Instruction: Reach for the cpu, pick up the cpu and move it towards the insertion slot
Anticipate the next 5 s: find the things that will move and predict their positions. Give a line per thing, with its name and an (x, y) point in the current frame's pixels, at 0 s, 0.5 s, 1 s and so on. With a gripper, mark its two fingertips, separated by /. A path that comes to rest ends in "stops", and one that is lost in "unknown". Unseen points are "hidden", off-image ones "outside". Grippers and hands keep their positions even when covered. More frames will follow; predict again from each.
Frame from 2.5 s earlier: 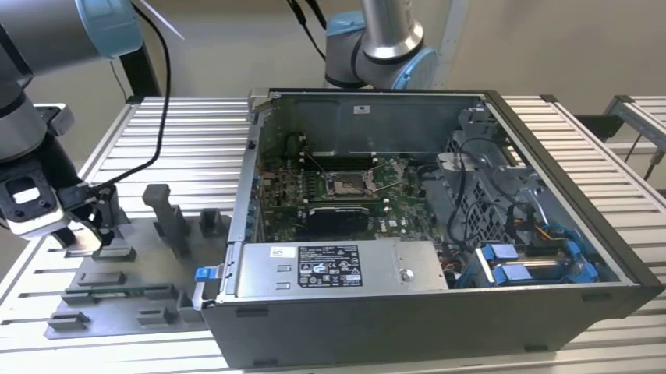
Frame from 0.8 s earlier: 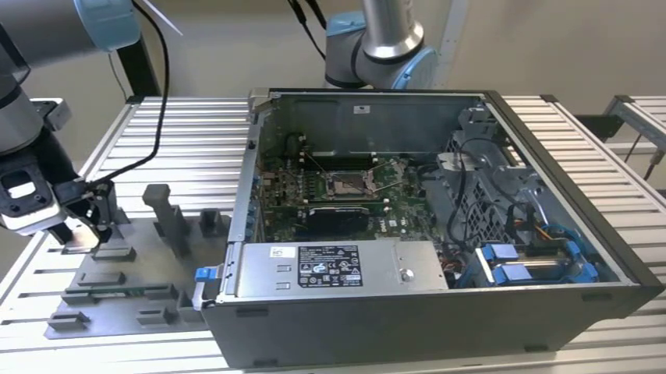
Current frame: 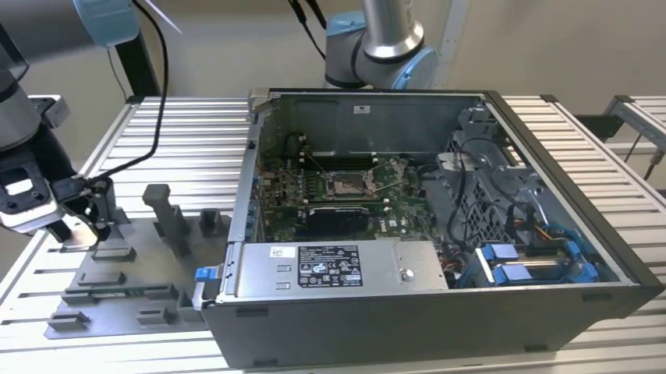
square silver CPU: (79, 236) (79, 235) (78, 234) (77, 233) (77, 232) (76, 231) (75, 230) (75, 229) (73, 228) (71, 226) (68, 222)
black two-finger gripper: (63, 236)/(102, 235) (63, 235)/(101, 234) (62, 234)/(101, 233) (61, 233)/(100, 232) (60, 232)/(100, 230) (60, 231)/(99, 229) (59, 230)/(98, 228) (58, 229)/(98, 227) (56, 228)/(96, 225) (54, 226)/(95, 224) (52, 222)/(93, 220)

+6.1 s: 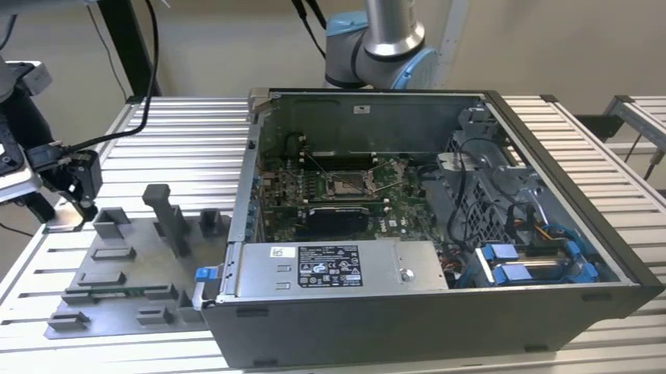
square silver CPU: (63, 217) (62, 215) (60, 213) (59, 212) (57, 210) (56, 208) (54, 205) (52, 204) (51, 202) (49, 200) (47, 198)
black two-finger gripper: (47, 216)/(88, 214) (45, 214)/(87, 212) (43, 212)/(86, 210) (41, 211)/(85, 209) (40, 209)/(83, 207) (38, 206)/(82, 204) (36, 204)/(80, 202) (34, 202)/(78, 200) (33, 200)/(77, 198) (31, 199)/(76, 196) (29, 196)/(74, 194)

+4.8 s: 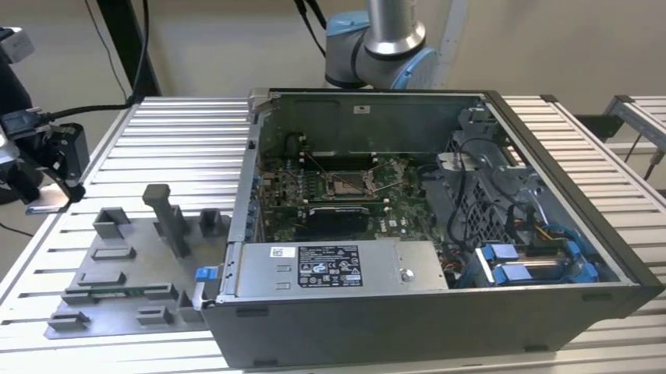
square silver CPU: (48, 199) (45, 196) (43, 194) (41, 191) (40, 190) (39, 189) (38, 188) (38, 187) (38, 187) (37, 185) (35, 183)
black two-finger gripper: (30, 197)/(75, 195) (27, 194)/(73, 192) (25, 191)/(71, 189) (23, 188)/(69, 186) (22, 187)/(68, 185) (21, 186)/(68, 184) (21, 185)/(68, 184) (21, 184)/(67, 183) (21, 184)/(67, 183) (19, 182)/(66, 181) (17, 179)/(64, 178)

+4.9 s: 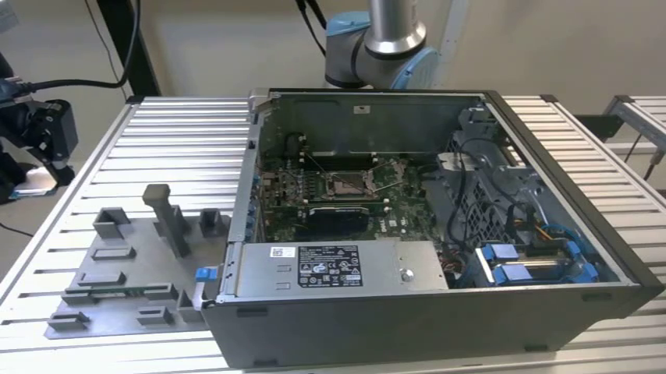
square silver CPU: (35, 183) (35, 182) (34, 181) (33, 180) (33, 179) (32, 178) (31, 177) (39, 177) (46, 177) (51, 176) (55, 176)
black two-finger gripper: (17, 179)/(65, 178) (16, 178)/(64, 177) (15, 177)/(63, 176) (15, 176)/(63, 175) (14, 175)/(62, 174) (13, 174)/(62, 173) (12, 172)/(61, 171) (20, 172)/(68, 171) (28, 172)/(76, 171) (33, 172)/(80, 171) (38, 172)/(85, 171)

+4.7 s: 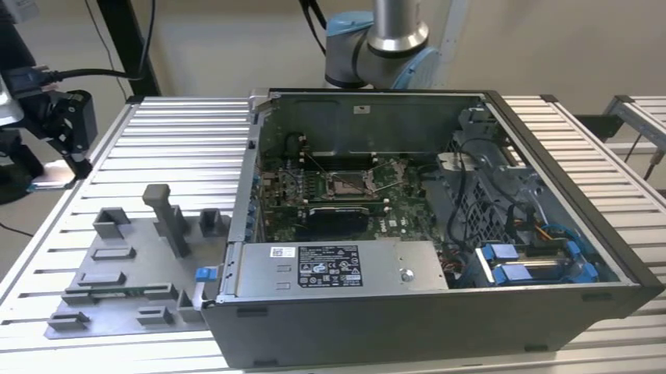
square silver CPU: (53, 176) (57, 176) (63, 176) (71, 176) (82, 175) (92, 174) (100, 174) (108, 174) (116, 174) (122, 173) (127, 173)
black two-finger gripper: (35, 172)/(82, 171) (39, 172)/(86, 171) (45, 172)/(91, 171) (53, 172)/(99, 170) (63, 172)/(109, 170) (73, 172)/(119, 170) (81, 172)/(127, 170) (89, 172)/(135, 170) (98, 172)/(143, 170) (104, 171)/(148, 170) (109, 171)/(153, 170)

